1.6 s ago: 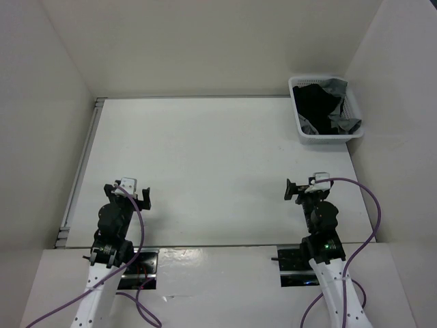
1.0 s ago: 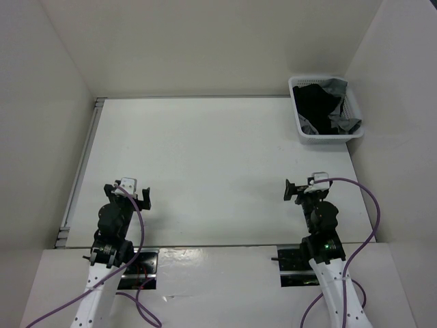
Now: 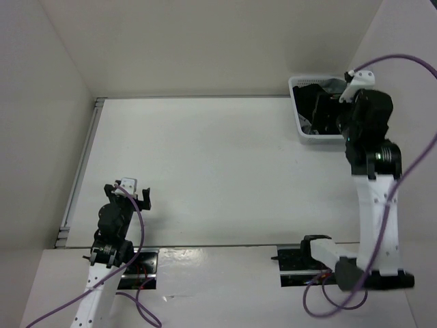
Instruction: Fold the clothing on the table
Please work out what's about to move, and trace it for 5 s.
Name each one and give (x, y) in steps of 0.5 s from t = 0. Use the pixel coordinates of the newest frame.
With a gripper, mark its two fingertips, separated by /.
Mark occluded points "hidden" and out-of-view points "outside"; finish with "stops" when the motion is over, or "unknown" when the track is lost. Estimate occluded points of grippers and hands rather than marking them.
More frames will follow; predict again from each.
black skirt: (317, 107) (317, 107) (317, 107) (317, 107) (317, 107) (317, 106) (316, 99) (254, 104) (208, 172) stops
robot's right gripper: (315, 112)/(345, 112) (310, 124)/(333, 125) (310, 123)/(329, 126) (306, 118)/(323, 120) (309, 112)/(326, 114) (316, 114)/(317, 114) (323, 79)/(323, 79) (257, 75)/(273, 59) (261, 149)/(278, 140) (282, 170)/(303, 160) (288, 167)/(310, 159)

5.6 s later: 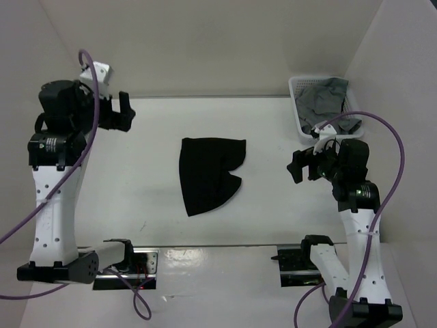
robot's left gripper: (107, 103)/(135, 111) (142, 142)/(161, 147) (163, 148)/(178, 147) (179, 143)/(194, 142) (181, 144)/(188, 144) (186, 145)/(187, 145) (189, 146)/(189, 146) (190, 146)/(190, 146) (192, 147)/(192, 147) stops
robot's right gripper: (288, 165)/(310, 156) (283, 166)/(303, 159) (284, 170)/(302, 166) (284, 167)/(303, 164) (284, 167)/(303, 164) (282, 166)/(300, 162) (257, 160)/(267, 157) (253, 154)/(257, 154) (249, 147)/(253, 147) (247, 146)/(250, 146) (249, 148)/(249, 148)

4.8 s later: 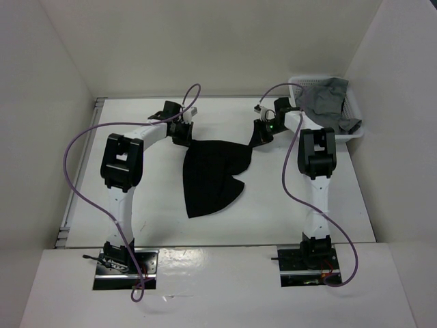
black skirt: (212, 174) (212, 154) (224, 110) (226, 146) (224, 191) (223, 190) (221, 177) (220, 166) stops
robot's left gripper: (193, 147)/(193, 147) (195, 130)/(195, 130) (193, 78)/(193, 78) (186, 124)/(186, 124) (177, 167)/(177, 167) (189, 153)/(189, 153) (191, 131)/(191, 131) (172, 122)/(187, 126) (180, 129)/(196, 134) (188, 128)/(204, 133) (194, 126)/(210, 130)
robot's right gripper: (249, 147)/(249, 147) (253, 139)/(253, 139) (262, 89)/(262, 89) (274, 124)/(274, 124) (270, 154)/(270, 154) (258, 148)/(258, 148) (254, 129)/(254, 129) (257, 120)/(271, 114) (248, 146)/(263, 137) (252, 166)/(267, 156) (239, 170)/(251, 160)

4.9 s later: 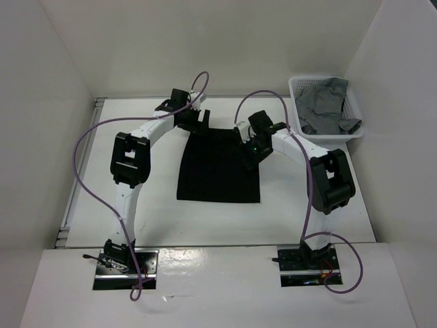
robot's left gripper: (193, 128)/(209, 133) (197, 127)/(213, 131) (200, 133)/(216, 136) (198, 131)/(214, 134) (193, 128)/(209, 130) (192, 120)/(209, 122) (185, 107)/(202, 110) (166, 155)/(183, 162) (169, 180)/(182, 187) (176, 191)/(184, 193) (183, 195)/(183, 195)
robot's right gripper: (244, 170)/(257, 159) (232, 178)/(243, 167) (231, 178)/(243, 168) (231, 179)/(243, 168) (232, 180)/(243, 168) (232, 180)/(243, 168) (237, 171)/(249, 158) (268, 170)/(285, 160) (277, 168)/(295, 159) (281, 166)/(300, 159) (283, 168)/(302, 162)

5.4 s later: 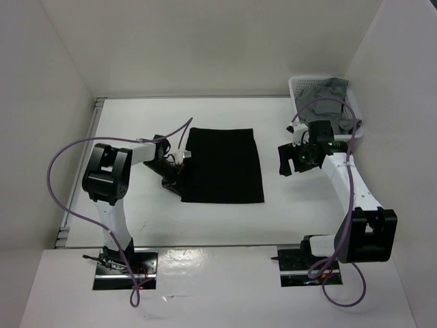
robot's left gripper: (186, 196)/(186, 196) (192, 191)/(192, 191) (191, 189)/(191, 189) (189, 189)/(189, 189) (187, 188)/(187, 188) (185, 187)/(185, 187) (184, 186)/(184, 186) (182, 183)/(182, 183) (180, 172)/(180, 172) stops
robot's right gripper: (280, 172)/(298, 167) (270, 180)/(286, 174) (272, 158)/(288, 153) (264, 175)/(276, 175) (252, 193)/(264, 194) (249, 200)/(255, 201) (253, 201)/(253, 201) (255, 191)/(255, 191) (260, 180)/(260, 180) (261, 173)/(261, 173) (257, 179)/(257, 179)

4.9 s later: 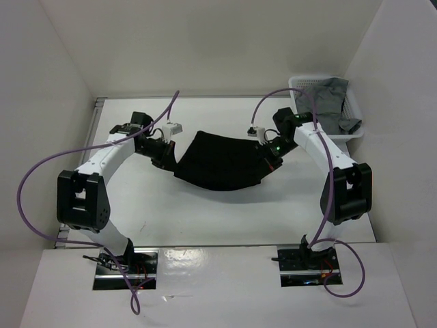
robot's left gripper: (179, 171)/(179, 171) (176, 149)/(176, 149) (183, 144)/(183, 144) (189, 136)/(191, 137) (188, 128)/(193, 130) (157, 143)/(170, 144) (109, 147)/(132, 149) (107, 164)/(129, 164) (103, 163)/(125, 162) stops
robot's right gripper: (257, 179)/(257, 179) (259, 176)/(259, 176) (265, 169)/(265, 169) (265, 166)/(265, 166) (274, 152)/(281, 153) (258, 158)/(273, 149) (255, 174)/(269, 159) (244, 175)/(255, 158) (242, 174)/(249, 162) (243, 165)/(244, 164) (236, 143)/(236, 143)

